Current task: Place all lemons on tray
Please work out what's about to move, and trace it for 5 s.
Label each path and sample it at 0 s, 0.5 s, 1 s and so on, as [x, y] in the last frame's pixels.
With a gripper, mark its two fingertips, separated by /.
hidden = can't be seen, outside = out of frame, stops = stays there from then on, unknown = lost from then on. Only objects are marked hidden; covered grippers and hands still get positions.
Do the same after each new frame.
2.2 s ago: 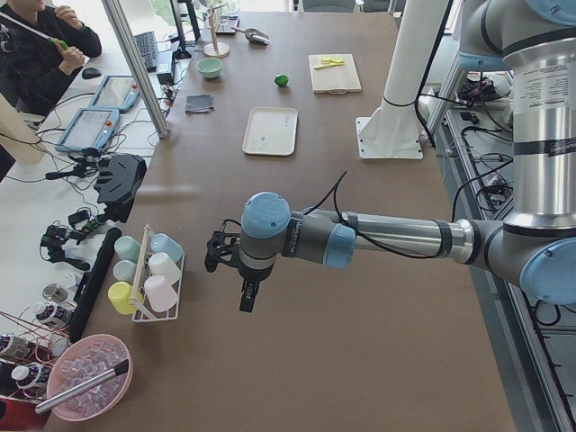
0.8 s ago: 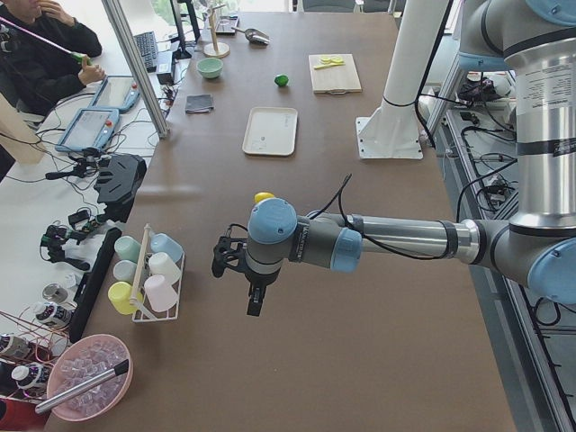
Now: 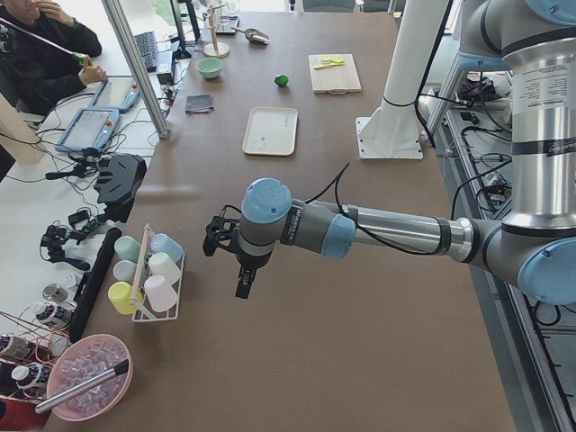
yellow lemon: hidden hidden hidden [266, 202] [266, 202] [266, 202] [267, 202] [267, 202] [267, 198] [266, 191] [264, 183]
robot's left gripper: [242, 293]/[251, 261] [232, 275]/[244, 245] [227, 255]/[241, 227] [238, 225]/[250, 201] [247, 216]/[259, 196] [253, 205]/[264, 186] [256, 202]/[266, 184] [256, 207]/[266, 189] [258, 209]/[268, 192] [259, 208]/[268, 194] [259, 196]/[267, 183]
robot's right gripper: [293, 12]/[291, 4] [287, 11]/[285, 4] [283, 14]/[280, 7] [280, 16]/[277, 10] [280, 26]/[276, 20] [279, 37]/[274, 31] [279, 46]/[274, 40] [281, 52]/[276, 46] [283, 55]/[277, 50] stops

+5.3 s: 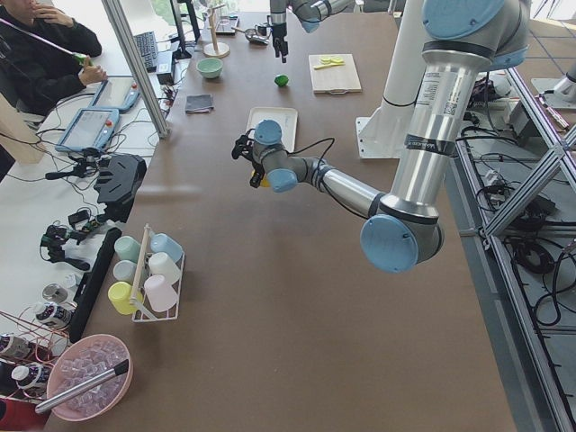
yellow lemon: [264, 179] [260, 163] [258, 153] [260, 146] [266, 140] [269, 137] [272, 134] [271, 133] [268, 138] hidden hidden
green lime: [282, 80] [282, 80] [282, 80] [282, 80] [282, 80] hidden hidden [271, 90] hidden hidden hidden
robot's left gripper: [256, 185]/[264, 172] [252, 170]/[259, 156] [251, 157]/[257, 143] [255, 153]/[261, 140] [260, 147]/[266, 134] [266, 143]/[271, 130] [268, 141]/[272, 129] [267, 140]/[271, 129] [263, 141]/[268, 126] [250, 139]/[256, 122] [239, 152]/[249, 136]
robot's right gripper: [284, 65]/[278, 59] [282, 77]/[276, 70] [281, 82]/[275, 75] [284, 86]/[279, 79] [284, 87]/[280, 79] [283, 87]/[280, 81] [277, 85]/[275, 81] [271, 98]/[270, 93] [273, 109]/[272, 104] [274, 118]/[273, 113] [269, 114]/[267, 105]

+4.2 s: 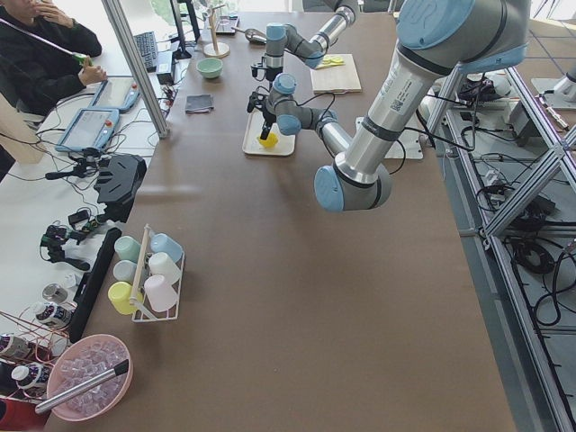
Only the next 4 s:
robot's left gripper: [260, 139]/[266, 122] [246, 143]/[253, 125] [235, 159]/[245, 142] [226, 192]/[238, 173] [238, 258]/[251, 234] [240, 299]/[253, 270] [239, 307]/[251, 277] [242, 313]/[252, 282] [241, 315]/[251, 284]
robot's right gripper: [274, 112]/[273, 107] [273, 120]/[272, 114] [268, 105]/[266, 97] [269, 73]/[267, 65] [281, 38]/[279, 31] [295, 11]/[294, 4] outside stops

